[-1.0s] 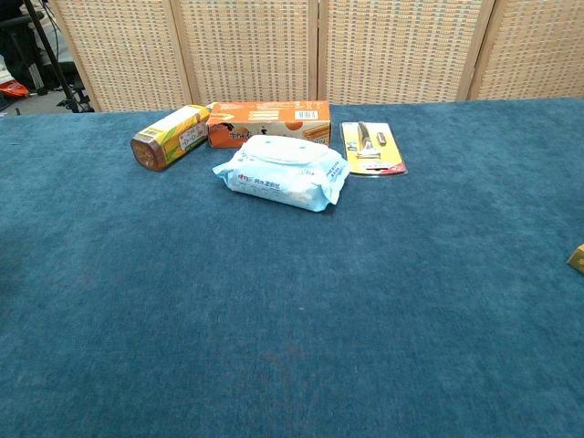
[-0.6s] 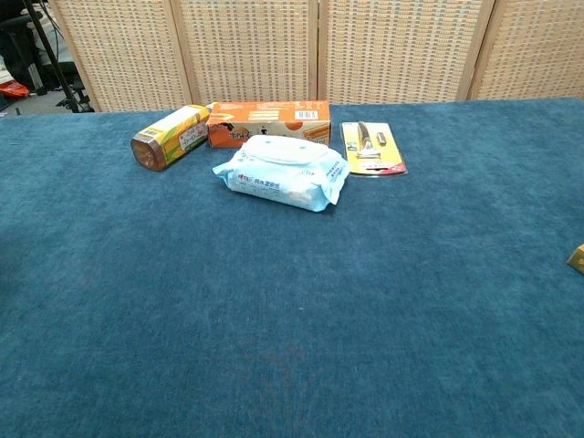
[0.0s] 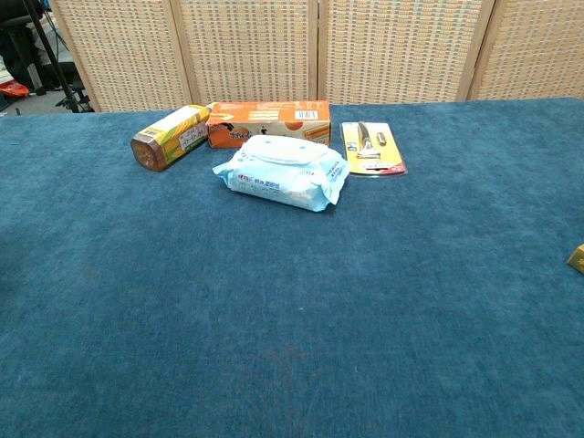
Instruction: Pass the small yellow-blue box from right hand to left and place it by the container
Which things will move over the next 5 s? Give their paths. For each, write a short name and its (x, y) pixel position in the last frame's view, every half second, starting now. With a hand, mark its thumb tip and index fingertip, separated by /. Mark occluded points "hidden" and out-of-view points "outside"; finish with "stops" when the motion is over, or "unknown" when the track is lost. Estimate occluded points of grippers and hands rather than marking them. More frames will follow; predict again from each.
small yellow-blue box: (579, 258) (579, 258) (573, 236) (485, 208) (342, 227) (285, 271) (265, 273) (257, 274) (257, 274) (260, 274) (256, 271)
left robot hand: outside outside outside outside outside outside outside (44, 257)/(140, 151) (107, 288)/(216, 208) (199, 291)/(307, 243) (209, 294)/(308, 268)
right robot hand: outside outside (582, 278)/(571, 213) (520, 245)/(445, 177) (377, 256)/(290, 207) (362, 275)/(265, 235) (498, 193)/(407, 91) outside outside outside outside

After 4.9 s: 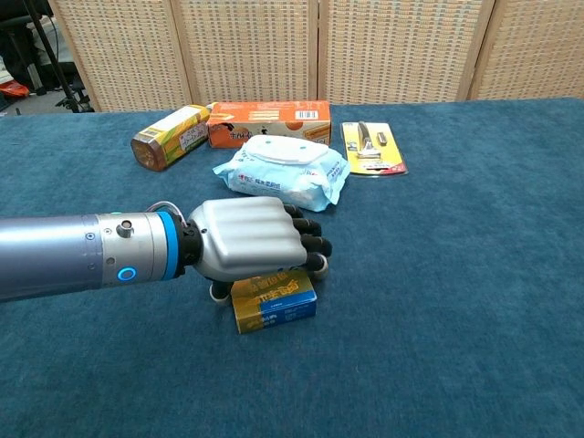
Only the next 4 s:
small yellow-blue box: (269, 276) (202, 247) (119, 237) (45, 250) (34, 257) (34, 255) (37, 253) (47, 255) (47, 255)
left robot hand: (223, 300)/(321, 276) (155, 268)/(253, 238) (69, 253)/(170, 221) (1, 263)/(99, 234) (0, 272)/(99, 233) (0, 275)/(115, 222) (0, 274)/(103, 221) (0, 256)/(100, 196) (0, 190)/(58, 103)

